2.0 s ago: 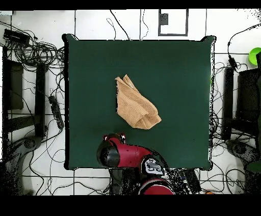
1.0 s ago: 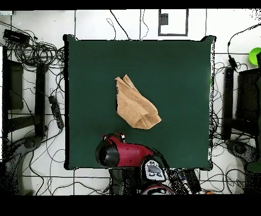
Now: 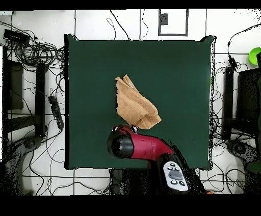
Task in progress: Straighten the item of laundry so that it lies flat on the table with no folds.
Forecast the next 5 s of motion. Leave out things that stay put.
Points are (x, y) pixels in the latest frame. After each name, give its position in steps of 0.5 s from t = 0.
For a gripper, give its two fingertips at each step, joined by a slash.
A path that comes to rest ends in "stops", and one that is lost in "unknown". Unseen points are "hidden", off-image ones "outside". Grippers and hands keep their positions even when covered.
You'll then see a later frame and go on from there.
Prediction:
robot gripper: (121, 129)/(130, 129) (129, 123)/(138, 123) (129, 119)/(137, 118) (128, 115)/(136, 114) (128, 110)/(137, 110) (131, 112)/(139, 110) (132, 114)/(140, 112) stops

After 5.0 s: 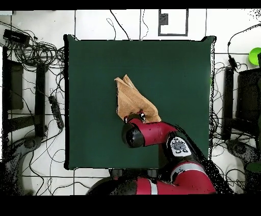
tan towel: (136, 107) (135, 107) (135, 107) (133, 108) (129, 110) (124, 114) (121, 116) (118, 119) (116, 119) (114, 121) (112, 121)
bright green ball: hidden hidden hidden hidden hidden hidden hidden hidden hidden (210, 176) (207, 182)
robot gripper: (131, 115)/(138, 112) (133, 113)/(136, 112) (133, 113)/(136, 112) (130, 113)/(133, 113) (123, 118)/(125, 117) (114, 123)/(117, 122) (111, 125)/(113, 124) (107, 126)/(109, 126) (104, 126)/(107, 126) (102, 127)/(104, 126) (100, 128)/(102, 127)

